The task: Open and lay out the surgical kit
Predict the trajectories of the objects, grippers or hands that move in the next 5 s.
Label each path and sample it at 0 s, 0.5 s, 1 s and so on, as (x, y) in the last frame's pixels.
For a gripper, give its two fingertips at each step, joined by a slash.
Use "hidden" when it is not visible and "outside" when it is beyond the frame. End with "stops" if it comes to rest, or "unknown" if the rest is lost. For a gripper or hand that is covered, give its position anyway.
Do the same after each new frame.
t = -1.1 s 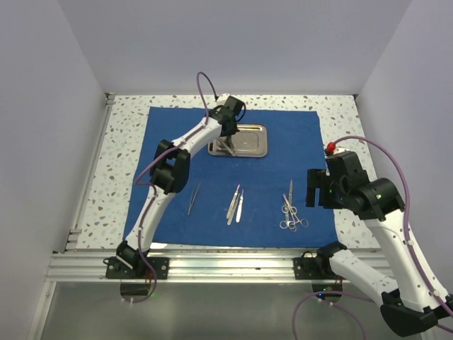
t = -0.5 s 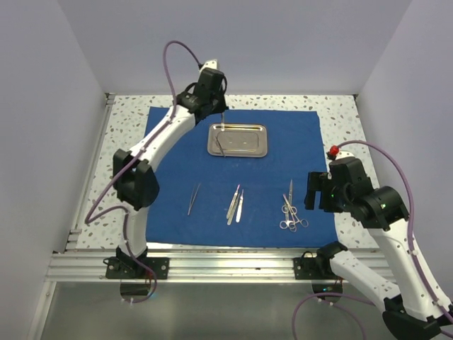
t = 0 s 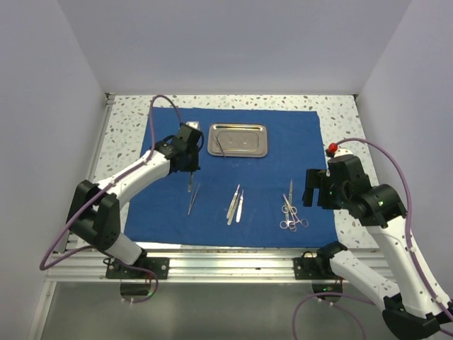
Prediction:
wide steel tweezers: (190, 180) (201, 186) (206, 188) stops
thin steel tweezers: (220, 144) (220, 144) (220, 144) (220, 144) (221, 146) (219, 148) hidden (200, 188) stops
robot's left gripper: (193, 167)/(193, 167) (194, 175)/(201, 176) (215, 141)/(223, 142) (221, 141)/(227, 141) (217, 146)/(223, 146) (220, 149)/(220, 149) (207, 145)/(207, 145) (195, 191)/(195, 191) (196, 186)/(203, 186) (179, 150)/(192, 150) (152, 148)/(169, 146)
robot's right gripper: (304, 197)/(330, 198) (303, 197)/(330, 199) (304, 196)/(331, 198) (304, 195)/(332, 197) (303, 194)/(331, 195) (303, 193)/(331, 195) (301, 193)/(329, 194) (298, 196)/(325, 197) (299, 197)/(326, 197) (298, 166)/(325, 169) (302, 162)/(330, 165)

